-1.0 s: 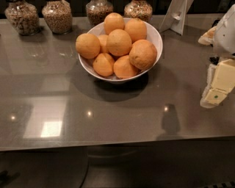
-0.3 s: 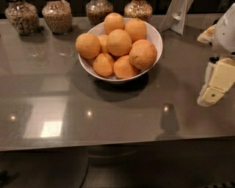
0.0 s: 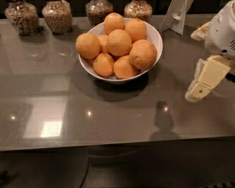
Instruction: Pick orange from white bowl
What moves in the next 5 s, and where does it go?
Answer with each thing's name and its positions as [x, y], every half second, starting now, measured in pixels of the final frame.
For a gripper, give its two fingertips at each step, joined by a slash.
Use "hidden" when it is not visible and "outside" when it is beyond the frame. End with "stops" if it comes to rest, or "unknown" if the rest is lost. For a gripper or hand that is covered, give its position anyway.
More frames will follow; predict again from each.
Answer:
robot gripper: [188, 98]/[192, 36] [162, 87]/[175, 32] [140, 76]/[161, 29] [133, 68]/[156, 27] [131, 70]/[154, 29] [129, 72]/[154, 32] [129, 70]/[153, 35] [131, 65]/[148, 41] [131, 66]/[148, 43] stops

